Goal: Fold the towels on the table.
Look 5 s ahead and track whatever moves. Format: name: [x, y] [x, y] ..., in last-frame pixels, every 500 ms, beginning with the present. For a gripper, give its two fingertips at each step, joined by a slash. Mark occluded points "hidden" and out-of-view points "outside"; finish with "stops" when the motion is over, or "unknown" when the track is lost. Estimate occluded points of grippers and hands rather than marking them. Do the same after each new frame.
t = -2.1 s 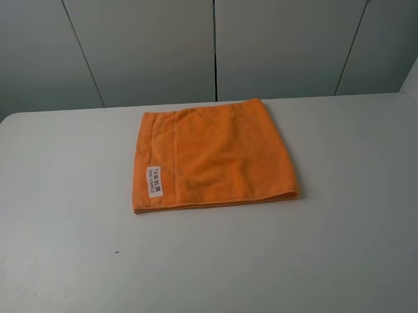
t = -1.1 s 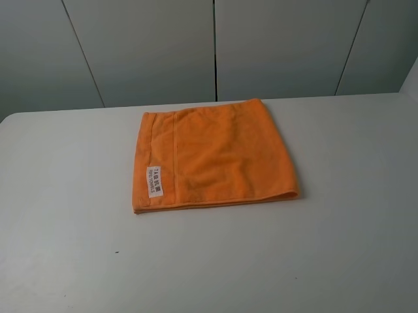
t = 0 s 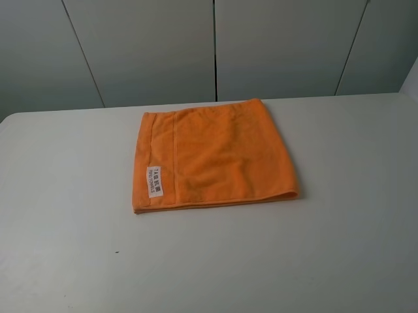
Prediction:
left gripper: outside outside [37, 92]/[37, 86] [72, 135]/[73, 117] [107, 178]/[109, 148] [129, 199]/[130, 163] [142, 203]/[140, 168] [145, 209]/[145, 172] [149, 215]/[151, 176] [152, 219]/[154, 179] [156, 217]/[158, 176]
right gripper: outside outside [397, 107]/[395, 96] [357, 143]/[351, 119] [317, 179]/[307, 142] [297, 198]/[285, 156] [290, 205]/[276, 164] [290, 206]/[275, 164] [290, 206]/[275, 165] [294, 208]/[276, 168] [296, 215]/[276, 173]

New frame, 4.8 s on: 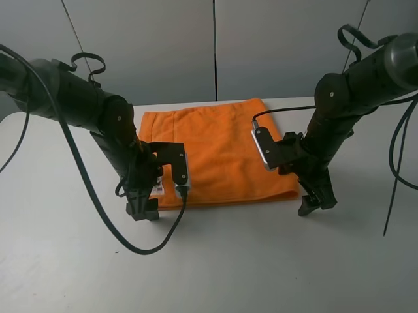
orange towel: [213, 157] [213, 157] [213, 157] [213, 157] [214, 158] [216, 158] [215, 153] [210, 143] [204, 137] [199, 129] [197, 126]
left gripper: [156, 217]/[158, 176] [157, 217]/[159, 176] [157, 217]/[159, 176] [157, 217]/[159, 176] [157, 209]/[158, 181] [156, 199]/[157, 188] [150, 181]/[150, 176] [133, 158]/[133, 154] [125, 143]/[125, 138] [123, 119]/[123, 115] [128, 110]/[127, 106]
right gripper: [300, 215]/[280, 173] [288, 215]/[268, 173] [287, 217]/[268, 175] [287, 217]/[268, 175] [283, 209]/[270, 180] [277, 198]/[273, 186] [273, 177]/[273, 173] [270, 147]/[270, 143] [265, 125]/[265, 121] [259, 109]/[259, 105] [255, 101]/[255, 98]

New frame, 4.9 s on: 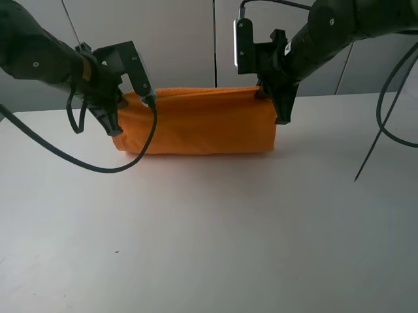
orange towel: [197, 122] [198, 137] [200, 137] [201, 136] [197, 135] [192, 134] [189, 133] stops
left gripper: [126, 105]/[125, 100] [135, 125]/[133, 121] [141, 125]/[139, 121] [147, 120]/[146, 116] [144, 120]/[140, 112] [141, 120]/[134, 108] [137, 122]/[128, 108] [130, 128]/[120, 117] [122, 134]/[112, 126] [121, 145]/[110, 140] [121, 147]/[111, 143]
right gripper: [256, 97]/[256, 93] [252, 114]/[252, 111] [254, 117]/[254, 114] [256, 121]/[256, 117] [257, 118]/[259, 112] [257, 116]/[262, 106] [257, 115]/[266, 103] [253, 117]/[271, 109] [249, 119]/[276, 115] [246, 123]/[278, 122] [248, 113]/[279, 119]

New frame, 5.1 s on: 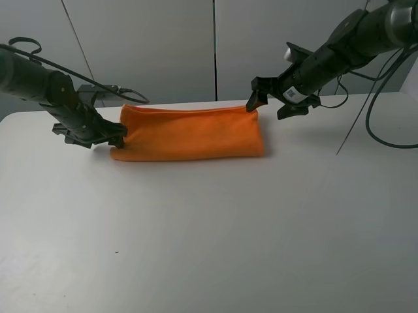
orange towel: [188, 133] [188, 133] [185, 135] [181, 136] [178, 138] [168, 139] [158, 141] [151, 143] [152, 145] stops
left gripper: [121, 147]/[111, 143] [121, 147]/[111, 143] [120, 150]/[110, 145] [119, 153]/[108, 147] [118, 155]/[107, 149] [118, 157]/[108, 151] [119, 160]/[108, 153] stops
right gripper: [248, 111]/[279, 118] [245, 128]/[273, 137] [238, 128]/[258, 133] [230, 129]/[243, 130] [223, 129]/[228, 127] [195, 126]/[200, 123] [167, 122]/[172, 120] [150, 127]/[155, 124] [149, 129]/[154, 127] [148, 130]/[153, 128] [146, 135]/[151, 133]

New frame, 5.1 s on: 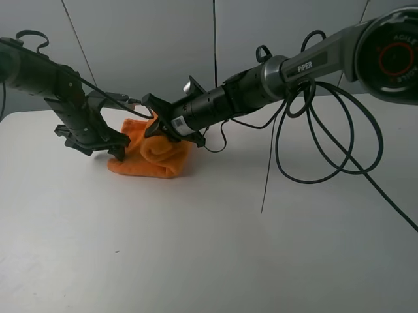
left gripper: [122, 160]/[111, 153] [119, 152]/[107, 144] [89, 110]/[69, 102] [65, 72]/[23, 69] [54, 67]/[5, 65] [19, 55]/[1, 55] outside outside outside outside outside
right gripper: [145, 136]/[150, 134] [143, 138]/[148, 135] [136, 137]/[147, 137] [96, 113]/[127, 130] [89, 113]/[128, 125] [165, 94]/[207, 99] [264, 82]/[283, 83] [344, 86]/[346, 89] outside outside outside

